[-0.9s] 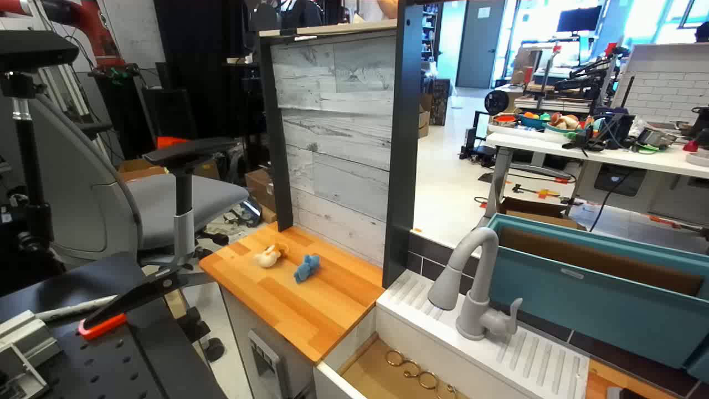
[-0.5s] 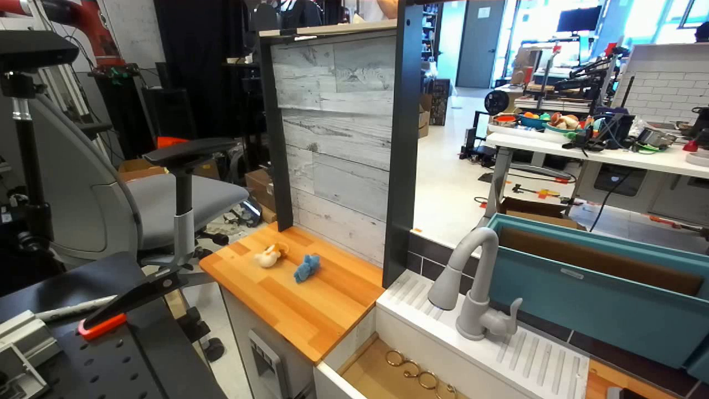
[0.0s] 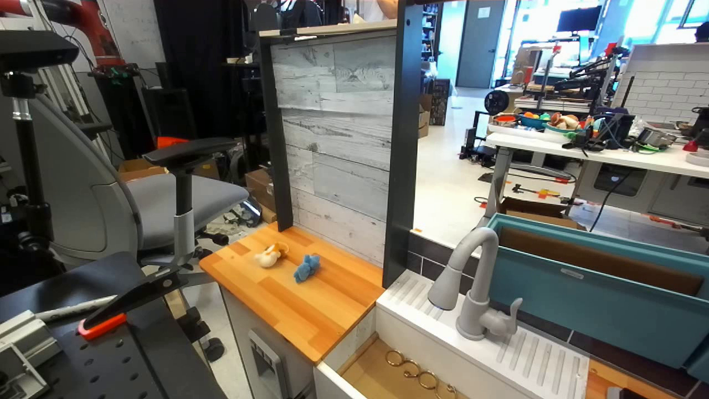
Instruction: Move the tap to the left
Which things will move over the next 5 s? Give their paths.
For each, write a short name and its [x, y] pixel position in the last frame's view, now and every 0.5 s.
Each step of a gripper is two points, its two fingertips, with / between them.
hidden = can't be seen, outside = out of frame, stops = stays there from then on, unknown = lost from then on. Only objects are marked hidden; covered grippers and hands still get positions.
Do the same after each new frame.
gripper: outside outside [311, 89]/[244, 88] [380, 194]/[316, 173] [443, 260]/[376, 226] [465, 306]/[402, 264] [469, 327]/[411, 283] [457, 322]/[407, 283] [466, 293]/[417, 260] [487, 315]/[436, 280] [453, 309]/[409, 279]

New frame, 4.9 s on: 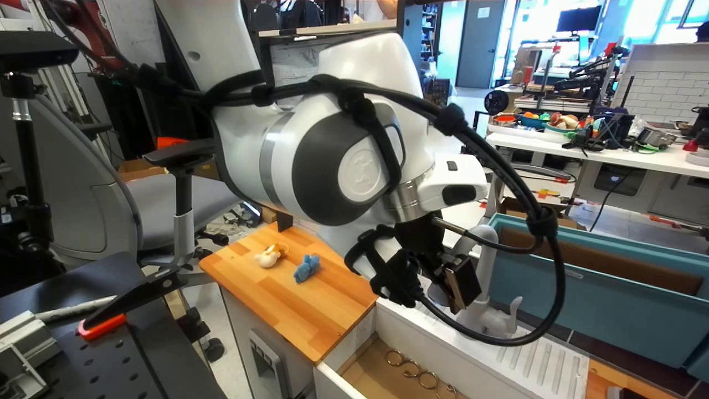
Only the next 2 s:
gripper: [456, 310]/[411, 279] [439, 299]/[397, 271] [392, 256]/[357, 238] [359, 263]/[326, 242] [309, 273]/[275, 244]

